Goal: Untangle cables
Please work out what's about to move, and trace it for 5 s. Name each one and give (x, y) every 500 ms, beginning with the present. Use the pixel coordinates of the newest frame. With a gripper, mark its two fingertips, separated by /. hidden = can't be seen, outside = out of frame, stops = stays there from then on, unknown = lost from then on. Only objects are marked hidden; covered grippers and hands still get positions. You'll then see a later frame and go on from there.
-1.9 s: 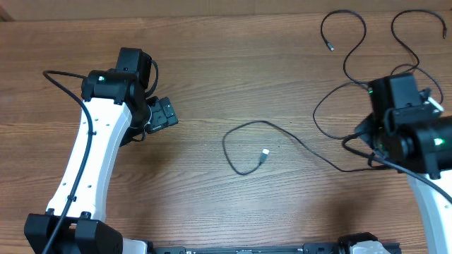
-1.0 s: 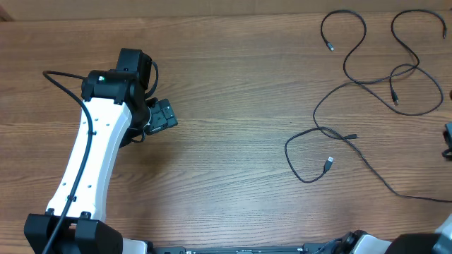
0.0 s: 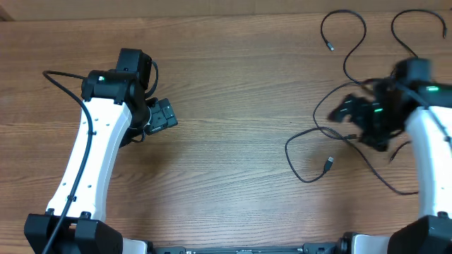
black USB cable with silver plug: (366, 161) (366, 161) (366, 161) (366, 161) (366, 161) (366, 161) (366, 161) (366, 161) (366, 161) (370, 167) (379, 168)
robot's right gripper: (324, 122)/(353, 139) (283, 152)/(312, 157) (264, 152)/(295, 156) (264, 154)/(291, 157) (271, 158)/(296, 157) (278, 159)/(299, 158) (295, 158)/(296, 158) (280, 160)/(293, 160) (286, 163)/(293, 163) (296, 170)/(296, 170) (320, 163)/(320, 163)

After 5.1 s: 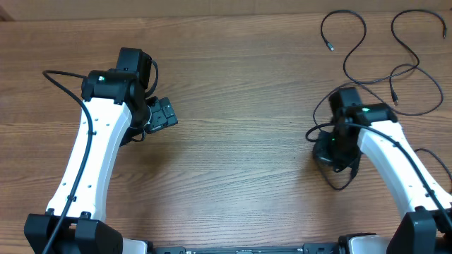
black USB cable with silver plug: (381, 168) (380, 168) (378, 167) (378, 167) (378, 167) (378, 167) (378, 167) (379, 166) (387, 158) (396, 150) (397, 152)
robot's right gripper: (325, 163)/(325, 163) (334, 171)/(335, 171) (377, 153)/(389, 183) (424, 179)/(423, 209) (419, 190)/(418, 214) (420, 190)/(420, 212) (417, 195)/(417, 210) (418, 198)/(417, 204) (441, 188)/(441, 188) outside outside

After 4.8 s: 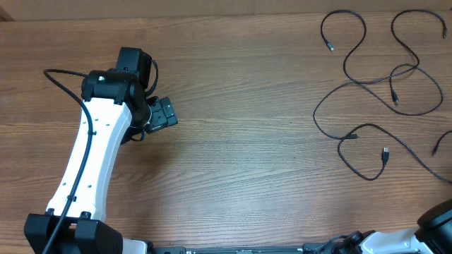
robot's right gripper: outside (407, 133)/(417, 162) (340, 142)/(357, 157) (334, 144)/(346, 153) (333, 147)/(345, 155) (337, 147)/(345, 152) (339, 150)/(343, 153) (337, 149)/(345, 154) (338, 148)/(344, 152) (338, 148)/(343, 152) (341, 156)/(341, 156)

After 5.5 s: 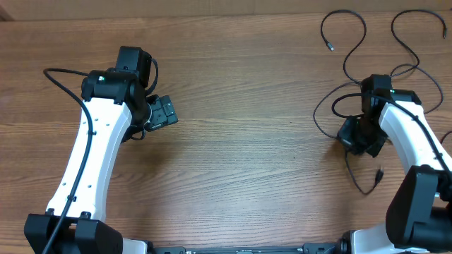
black USB cable with silver plug: (400, 161) (397, 164) (393, 167) (390, 165) stops
robot's right gripper: (348, 151)/(348, 151) (340, 157)/(340, 157) (331, 162)/(331, 162) (326, 157)/(326, 157) (321, 159)/(327, 162) (313, 157)/(336, 171) (317, 158)/(340, 178) (345, 153)/(368, 183) (378, 179)/(390, 214) (367, 177)/(377, 212) (365, 179)/(373, 205)

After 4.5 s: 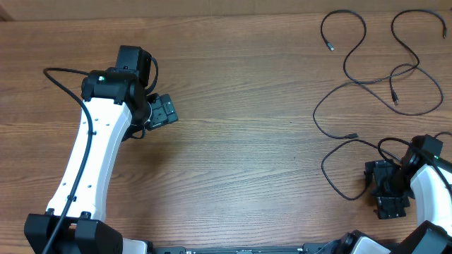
robot's left gripper: (133, 132)/(169, 118) (133, 132)/(169, 118) (133, 132)/(169, 118) (133, 132)/(169, 118) (133, 132)/(169, 118) (133, 131)/(169, 118) (133, 131)/(169, 118) (133, 131)/(169, 118) (138, 131)/(174, 117) (156, 128)/(192, 120) (178, 124)/(217, 125)
robot's right gripper: (367, 177)/(377, 212) (365, 179)/(373, 205) (363, 181)/(369, 203) (361, 183)/(366, 197) (362, 186)/(362, 186) (360, 188)/(360, 188) (356, 188)/(356, 188) (344, 173)/(364, 203) (348, 158)/(369, 187) (325, 145)/(354, 164) (330, 151)/(360, 165)

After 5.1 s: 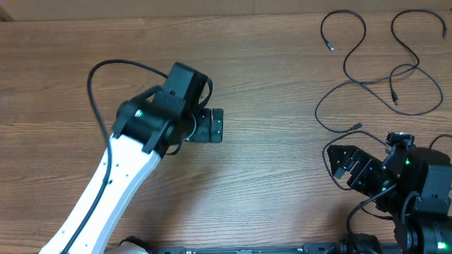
robot's left gripper: (178, 124)/(217, 125) (166, 147)/(212, 152) (163, 169)/(209, 172) (160, 166)/(207, 167) (169, 174)/(214, 177) stops
robot's right gripper: (330, 151)/(360, 165) (330, 151)/(360, 165) (330, 151)/(360, 165) (330, 151)/(360, 165) (330, 151)/(360, 165) (330, 151)/(360, 166) (324, 142)/(356, 147) (316, 152)/(352, 143) (310, 152)/(346, 139) (311, 148)/(348, 134) (318, 145)/(355, 137)

